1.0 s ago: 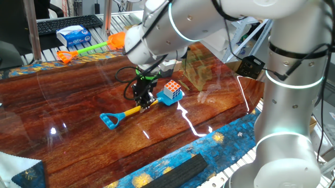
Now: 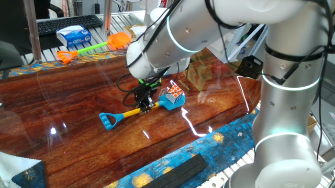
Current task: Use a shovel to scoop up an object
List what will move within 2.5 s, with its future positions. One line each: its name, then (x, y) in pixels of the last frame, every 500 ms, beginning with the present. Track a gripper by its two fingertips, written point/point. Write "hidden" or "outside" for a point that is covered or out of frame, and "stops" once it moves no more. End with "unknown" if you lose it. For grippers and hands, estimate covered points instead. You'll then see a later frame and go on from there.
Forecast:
gripper: (139, 111)/(140, 113) (138, 110)/(141, 114) (137, 109)/(143, 116) (133, 104)/(149, 116) (131, 104)/(151, 111) (134, 103)/(145, 104)

